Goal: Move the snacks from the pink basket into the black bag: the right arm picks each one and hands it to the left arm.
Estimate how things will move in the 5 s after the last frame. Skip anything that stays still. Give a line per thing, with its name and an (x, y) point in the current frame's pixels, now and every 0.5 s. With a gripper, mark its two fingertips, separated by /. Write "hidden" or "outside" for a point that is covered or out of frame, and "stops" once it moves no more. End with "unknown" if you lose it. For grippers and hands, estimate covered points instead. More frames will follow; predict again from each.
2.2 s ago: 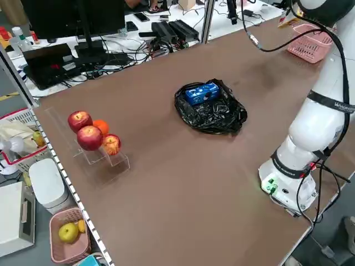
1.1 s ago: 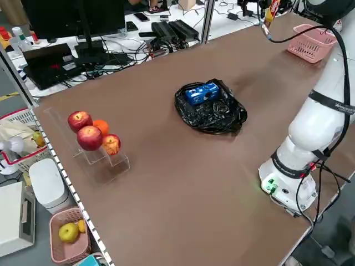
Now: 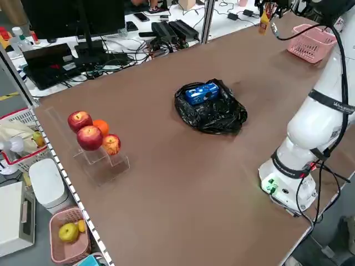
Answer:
yellow wafer packet: (266, 19) (263, 17) (260, 19) (257, 21) (238, 50) (220, 79) (218, 93) (217, 98) (216, 99) (214, 103) (214, 104)
left gripper: (263, 17)/(267, 14) (258, 15)/(263, 13) (258, 18)/(262, 16) (258, 22)/(261, 19) (233, 53)/(235, 49) (208, 84)/(210, 79) (206, 97)/(207, 92) (204, 102)/(206, 95) (204, 95)/(205, 88) (204, 80)/(204, 73) (201, 64)/(205, 57)
right gripper: (272, 11)/(270, 7) (278, 13)/(274, 6) (283, 13)/(278, 5) (287, 11)/(282, 4) outside outside outside outside outside outside outside

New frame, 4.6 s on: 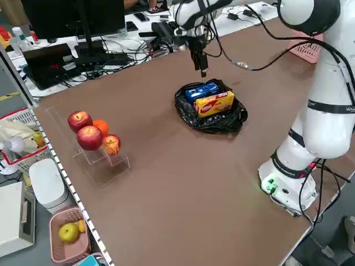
left gripper: (204, 77)/(204, 70) (200, 60)/(206, 53) (197, 44)/(207, 37) (194, 27)/(209, 20) (193, 18)/(210, 12) (193, 13)/(210, 8) (193, 13)/(210, 8) (189, 14)/(206, 8) (184, 14)/(201, 8) (183, 15)/(199, 9) (181, 16)/(198, 9)

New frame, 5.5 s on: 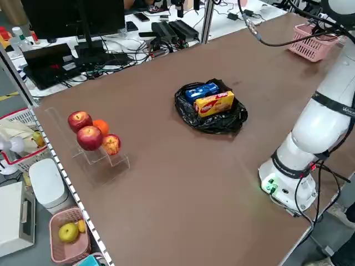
left gripper: (180, 17)/(196, 10) (181, 17)/(197, 10) (181, 18)/(197, 9) (182, 18)/(198, 10) (182, 18)/(199, 10) (185, 19)/(201, 11) (187, 19)/(203, 11) stops
right gripper: (321, 47)/(312, 44) (319, 47)/(311, 43) (318, 46)/(311, 43) (319, 45)/(311, 41) (319, 44)/(311, 41) (319, 46)/(312, 43) (319, 47)/(312, 44) (318, 48)/(312, 45) (317, 47)/(313, 45) (317, 47)/(313, 45) (315, 43)/(312, 41)

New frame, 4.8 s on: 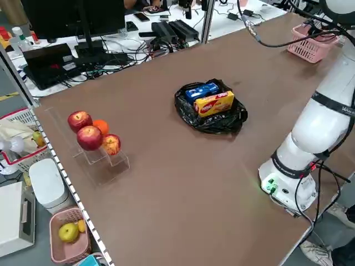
small teal snack packet: hidden hidden hidden hidden (314, 25) hidden (302, 17) (294, 15) (285, 13) (275, 10) (268, 11)
left gripper: (189, 19)/(205, 11) (189, 19)/(205, 10) (189, 19)/(205, 10) (189, 19)/(205, 10) (191, 21)/(206, 12) (195, 27)/(208, 16) (205, 30)/(212, 16) (221, 25)/(227, 12) (238, 17)/(244, 7) (256, 10)/(262, 3) (264, 12)/(266, 5)
right gripper: (316, 47)/(313, 45) (312, 37)/(310, 35) (313, 33)/(310, 31) (314, 28)/(311, 26) (315, 22)/(312, 20) (315, 14)/(312, 12) (307, 15)/(304, 13) (298, 13)/(295, 11) (289, 11)/(287, 8) (280, 8)/(278, 6) (275, 9)/(273, 6)

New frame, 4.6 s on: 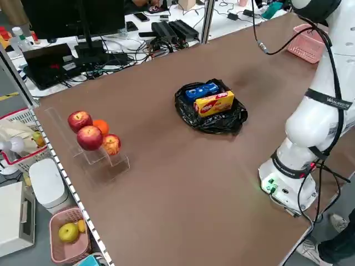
small teal snack packet: (273, 10) (267, 11) (266, 12) (267, 12) (262, 20) (255, 30) (241, 51) (222, 80) hidden hidden hidden
left gripper: (260, 8)/(266, 2) (265, 13)/(267, 5) (267, 13)/(267, 8) (269, 13)/(267, 10) (264, 19)/(262, 16) (257, 27)/(256, 24) (243, 47)/(241, 45) (224, 76)/(221, 74) (213, 72)/(213, 68) (204, 60)/(208, 53) outside
right gripper: (278, 8)/(276, 5) (274, 9)/(273, 6) (274, 10)/(272, 6) (275, 10)/(273, 7) (275, 13)/(272, 6) (274, 15)/(270, 6) outside outside outside outside outside

